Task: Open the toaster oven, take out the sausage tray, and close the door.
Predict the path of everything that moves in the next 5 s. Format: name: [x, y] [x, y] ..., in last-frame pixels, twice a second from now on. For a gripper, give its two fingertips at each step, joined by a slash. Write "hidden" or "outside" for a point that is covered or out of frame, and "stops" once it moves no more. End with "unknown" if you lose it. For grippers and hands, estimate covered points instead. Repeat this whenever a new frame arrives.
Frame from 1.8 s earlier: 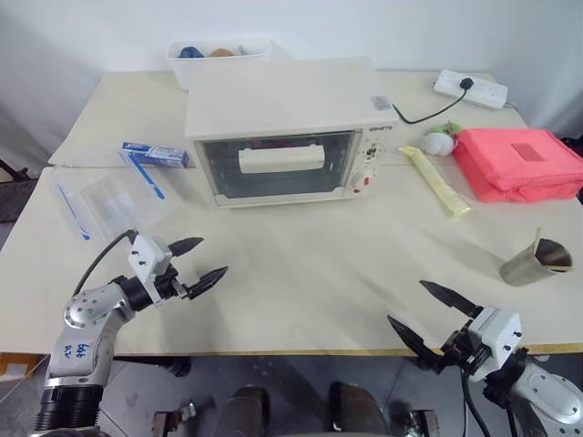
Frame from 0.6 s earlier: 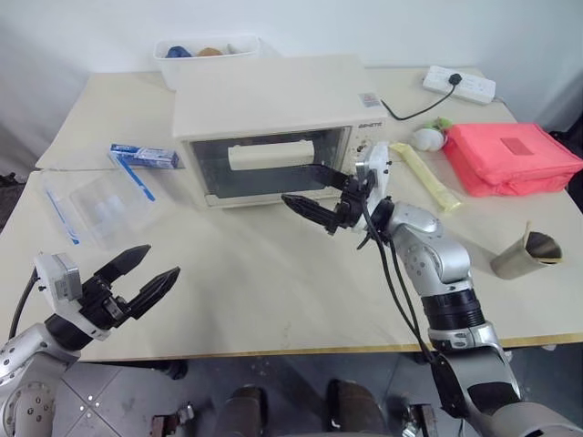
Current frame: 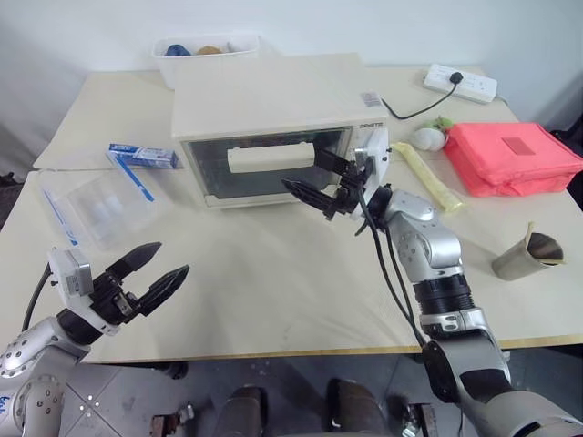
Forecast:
glass oven door with white handle: [268, 168] [266, 196] [264, 201] [271, 224] [271, 235] [266, 237] [261, 239] [257, 240] [253, 239] stops
metal baking tray: [266, 137] [259, 138] [255, 138] [265, 138] [264, 138] [256, 137] [250, 137] [245, 138] [240, 142] [236, 145] [238, 150]
red sausage: [246, 136] [238, 136] [234, 136] [244, 135] [243, 135] [235, 135] [229, 134] [224, 135] [218, 138] [212, 142] [212, 149]
red sausage: [267, 138] [261, 139] [257, 139] [267, 139] [266, 138] [258, 138] [251, 137] [247, 138] [244, 142] [240, 146] [243, 153]
left gripper: [162, 243]/[189, 266] [134, 212]/[158, 222] [195, 174]/[200, 177] [223, 219]/[226, 222] [209, 236]/[223, 247] [173, 231]/[204, 253] [173, 219]/[205, 239] [181, 205]/[211, 226] [183, 180]/[212, 200] [185, 154]/[213, 174] [184, 154]/[213, 173]
right gripper: [299, 151]/[281, 180] [296, 194]/[284, 234] [294, 198]/[284, 241] [356, 235]/[339, 271] [343, 200]/[327, 234] [281, 135]/[272, 166] [241, 137]/[240, 158] [233, 151]/[235, 157] [232, 159]/[234, 165] [231, 168]/[233, 173] [232, 173]/[234, 178]

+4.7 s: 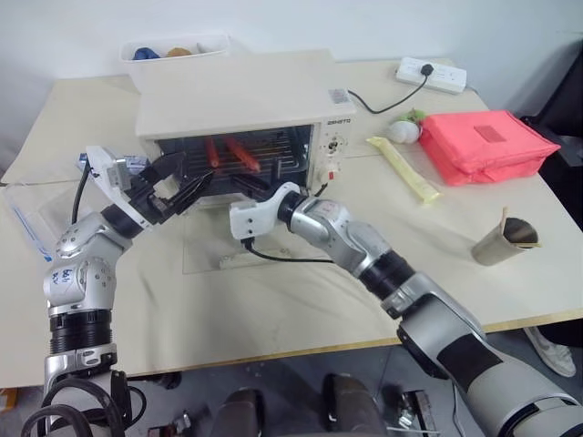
glass oven door with white handle: [248, 237] [250, 236] [252, 235] [254, 234] [257, 232] [260, 231] [261, 231] [261, 231] [261, 231] [262, 229] [265, 222]
metal baking tray: [237, 150] [239, 151] [242, 151] [250, 162] [263, 189] [275, 206] [273, 202] [267, 205] [252, 212] [208, 222] [146, 235]
red sausage: [210, 149] [213, 149] [215, 149] [220, 161] [229, 188] [241, 206] [240, 203] [233, 204] [227, 210] [188, 224] [128, 246]
red sausage: [241, 153] [244, 153] [247, 153] [253, 164] [265, 190] [277, 207] [277, 203] [270, 204] [256, 211] [216, 219] [156, 230]
left gripper: [186, 152]/[215, 171] [184, 155]/[212, 174] [181, 159]/[210, 177] [182, 162]/[210, 179] [187, 166]/[213, 179] [193, 194]/[198, 199] [212, 208]/[209, 216] [225, 212]/[223, 222] [221, 217]/[219, 223] [181, 232]/[180, 239] [124, 256]/[125, 262]
right gripper: [230, 176]/[232, 181] [233, 171]/[235, 177] [237, 166]/[238, 172] [243, 175]/[245, 182] [257, 206]/[259, 213] [270, 224]/[272, 230] [269, 219]/[272, 226] [264, 221]/[266, 227] [272, 218]/[274, 239] [295, 210]/[295, 248] [312, 214]/[312, 237]

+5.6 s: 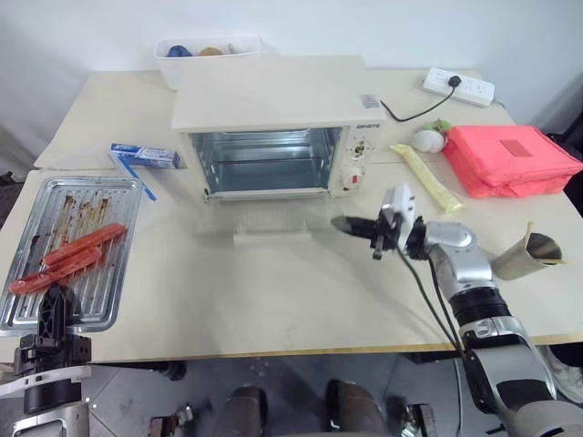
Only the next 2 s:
glass oven door with white handle: [270, 214] [272, 177] [276, 164] [279, 164] [282, 163]
metal baking tray: [73, 251] [142, 255] [218, 259] [284, 266] [312, 268]
red sausage: [56, 272] [127, 264] [204, 259] [267, 260] [295, 260]
red sausage: [85, 244] [156, 247] [231, 254] [289, 267] [315, 272]
left gripper: [56, 284]/[58, 290] [123, 275]/[124, 281] [195, 265]/[194, 271] [256, 261]/[253, 265] [283, 259]/[280, 262]
right gripper: [332, 219]/[332, 223] [357, 212]/[354, 228] [387, 227]/[378, 258] [413, 243]/[395, 285] [424, 248]/[401, 293]

